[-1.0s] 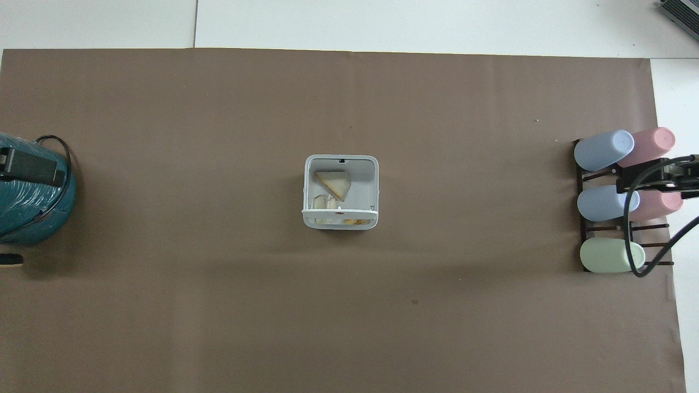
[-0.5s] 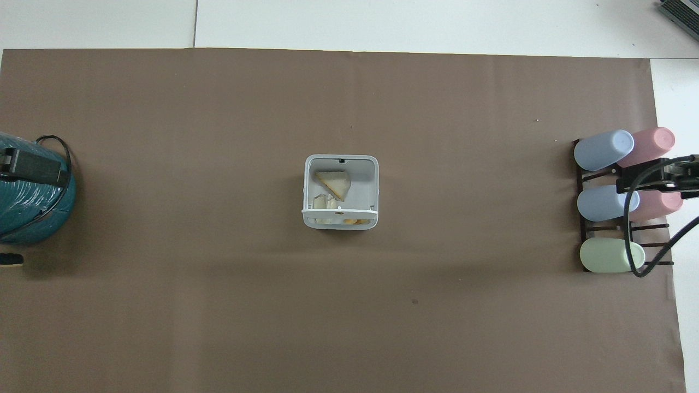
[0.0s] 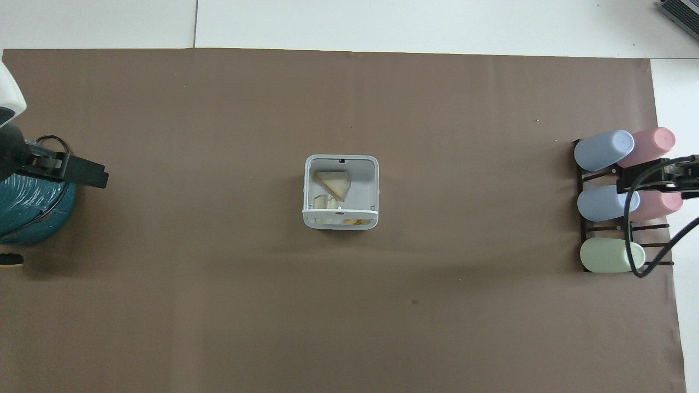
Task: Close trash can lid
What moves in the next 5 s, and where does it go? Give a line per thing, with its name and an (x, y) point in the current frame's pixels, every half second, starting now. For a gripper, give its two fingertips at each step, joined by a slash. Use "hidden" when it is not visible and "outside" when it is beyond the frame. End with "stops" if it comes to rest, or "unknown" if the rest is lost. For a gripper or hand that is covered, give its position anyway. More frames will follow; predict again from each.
white trash can lid: (341, 217) (341, 217) (341, 217) (341, 216) (341, 208) (341, 197) stops
robot's left gripper: (95, 179)/(31, 169) (179, 197)/(140, 187) (247, 229)/(246, 229) (312, 237)/(311, 236) (332, 189)/(332, 189) (333, 174)/(332, 174) (337, 165)/(337, 165) (341, 161)/(340, 161) (331, 172)/(330, 172) (283, 176)/(283, 176) (215, 180)/(199, 179)

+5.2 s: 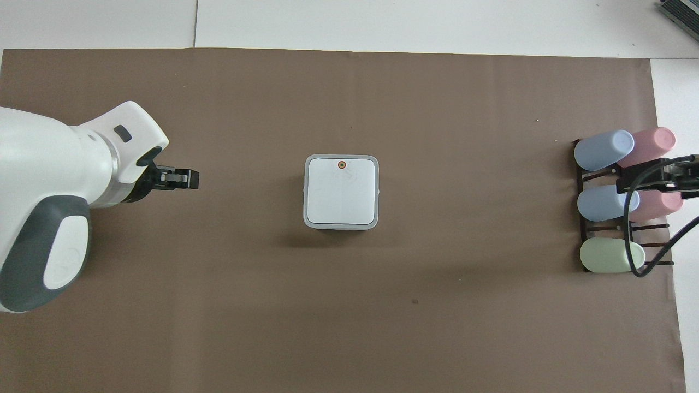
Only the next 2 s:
robot's left gripper: (191, 179)/(159, 177) (126, 155)/(67, 151) (67, 150)/(1, 145) (64, 187)/outside (65, 189)/(1, 184)

